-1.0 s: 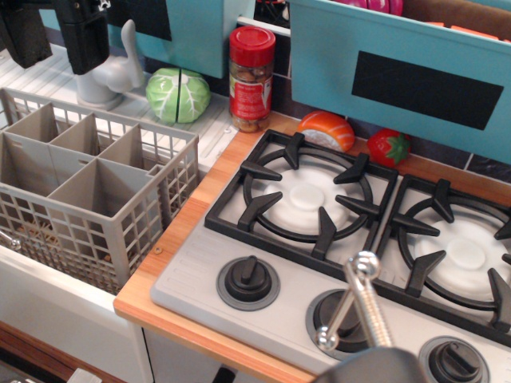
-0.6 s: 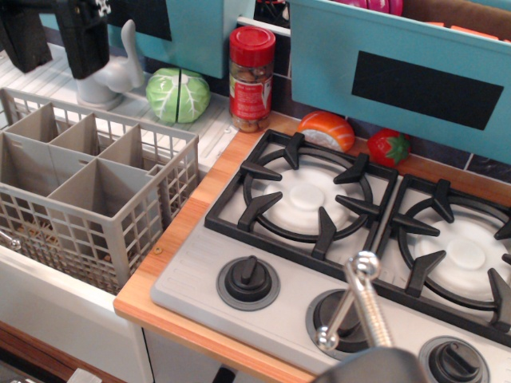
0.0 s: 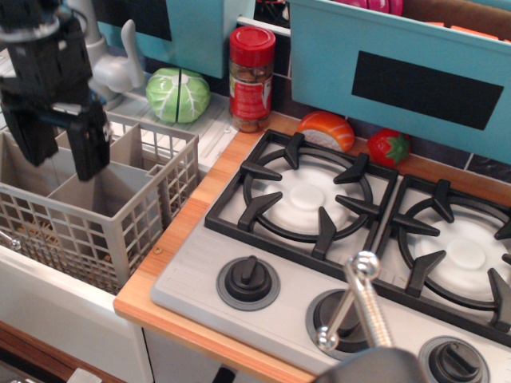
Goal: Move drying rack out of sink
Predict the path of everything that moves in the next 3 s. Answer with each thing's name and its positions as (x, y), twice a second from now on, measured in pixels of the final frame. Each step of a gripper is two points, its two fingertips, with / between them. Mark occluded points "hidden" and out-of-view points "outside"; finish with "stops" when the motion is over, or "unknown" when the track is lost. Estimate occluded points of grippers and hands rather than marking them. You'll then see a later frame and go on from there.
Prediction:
grey plastic drying rack: (80, 190) (80, 191) (80, 197) (78, 191) (68, 163) (96, 107) (204, 110)
black robot gripper: (41, 161)/(93, 175) (47, 197)/(94, 211) (57, 207)/(90, 223) (65, 202)/(82, 210) (54, 160)/(70, 168) (88, 95)/(107, 100) (242, 93)/(266, 98)

